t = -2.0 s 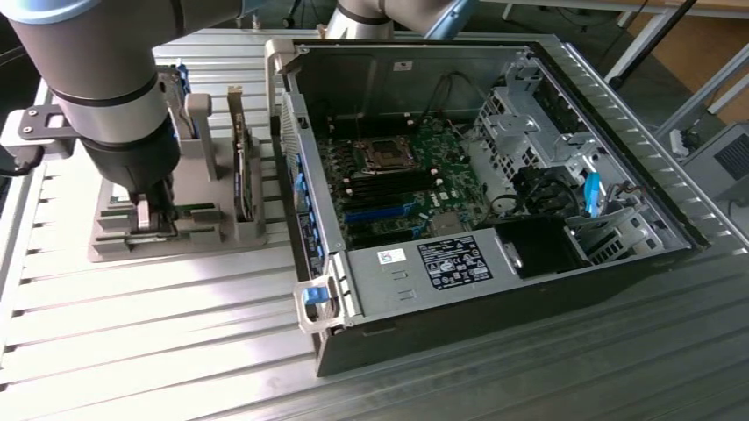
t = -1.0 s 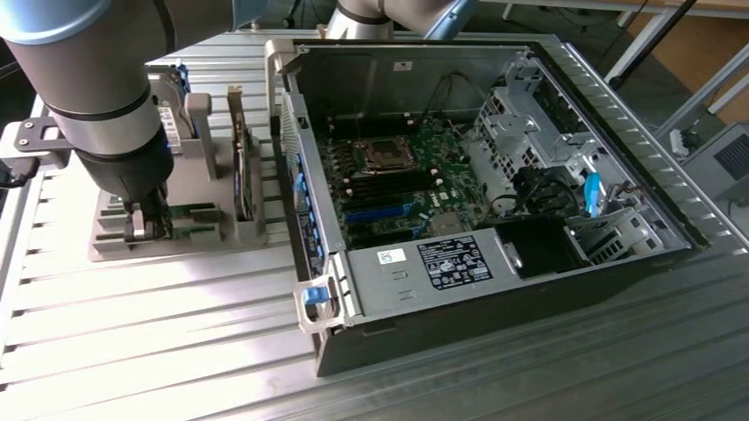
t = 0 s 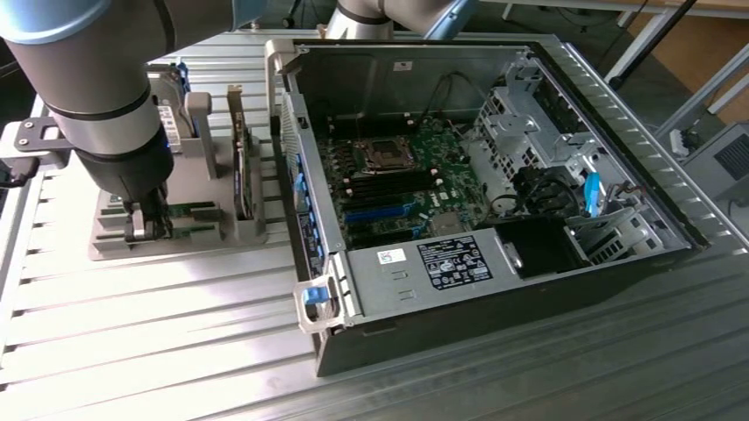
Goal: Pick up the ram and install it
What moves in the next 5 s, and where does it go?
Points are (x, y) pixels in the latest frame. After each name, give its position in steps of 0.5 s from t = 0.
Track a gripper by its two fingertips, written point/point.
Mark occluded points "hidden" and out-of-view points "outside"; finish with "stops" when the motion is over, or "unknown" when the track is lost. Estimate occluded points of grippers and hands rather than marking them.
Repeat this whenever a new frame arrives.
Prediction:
green RAM stick: (157, 236) (156, 233) (154, 229) (151, 221) (147, 216) (144, 212) (140, 207) (137, 203) (134, 198) (131, 193) (128, 187)
gripper: (162, 233)/(162, 234) (160, 230)/(160, 231) (158, 226)/(158, 227) (155, 219)/(155, 220) (153, 214)/(153, 215) (150, 209)/(150, 210) (147, 203)/(147, 205) (146, 200)/(145, 201) (142, 193)/(142, 194) (140, 189)/(140, 190) (137, 183)/(137, 184)

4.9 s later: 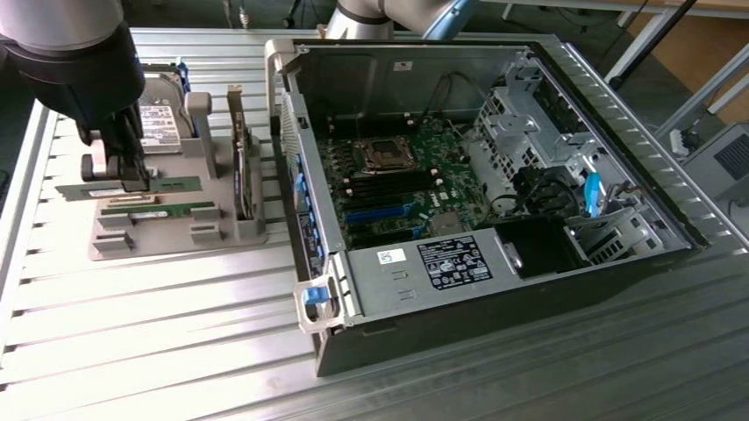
green RAM stick: (129, 188) (124, 182) (122, 177) (118, 169) (113, 161) (108, 153) (102, 144) (96, 135) (97, 130) (109, 129) (121, 129)
gripper: (138, 185)/(138, 186) (134, 177)/(134, 178) (131, 171)/(131, 172) (128, 164)/(128, 165) (125, 157)/(124, 159) (120, 149)/(120, 150) (116, 140)/(116, 141) (111, 130)/(111, 131) (108, 124)/(108, 125) (120, 123)/(120, 125) (135, 123)/(135, 124)

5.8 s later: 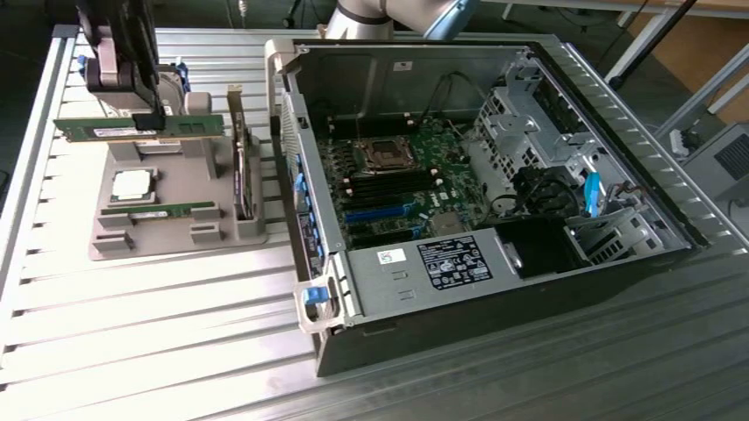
green RAM stick: (140, 129) (156, 128) (171, 127) (188, 126) (206, 125) (224, 124) (244, 123) (265, 122) (288, 120) (302, 120) (315, 120)
gripper: (153, 122)/(153, 124) (170, 121)/(170, 123) (181, 121)/(181, 122) (199, 120)/(199, 121) (217, 119)/(217, 120) (237, 118)/(237, 119) (257, 117)/(257, 118) (276, 116)/(276, 117) (296, 115)/(296, 116) (312, 114)/(312, 116) (327, 114)/(328, 115)

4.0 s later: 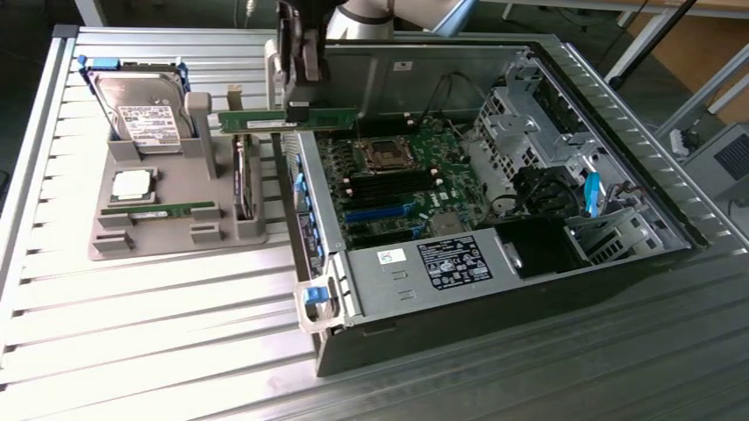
green RAM stick: (288, 120) (302, 120) (315, 120) (329, 119) (346, 118) (361, 118) (373, 118) (386, 118) (400, 117) (413, 117) (421, 116)
gripper: (296, 115)/(296, 116) (312, 114)/(312, 116) (327, 114)/(328, 115) (341, 113)/(341, 114) (356, 112)/(356, 113) (369, 112)/(369, 113) (383, 111)/(383, 112) (395, 110)/(395, 112) (407, 110)/(408, 111) (421, 109)/(422, 111) (430, 109)/(431, 110)

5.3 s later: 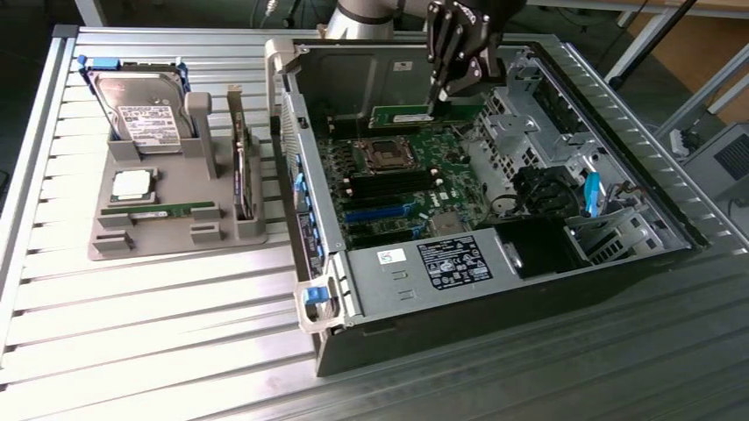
green RAM stick: (426, 116) (435, 116) (447, 115) (461, 113) (467, 112) (467, 112) (466, 114) (465, 116) stops
gripper: (433, 109)/(434, 110) (442, 109)/(442, 110) (454, 109)/(454, 111) (469, 107)/(470, 108) (475, 105)/(475, 106) (475, 105)/(476, 106) (473, 107)/(474, 108) (471, 110)/(472, 111) stops

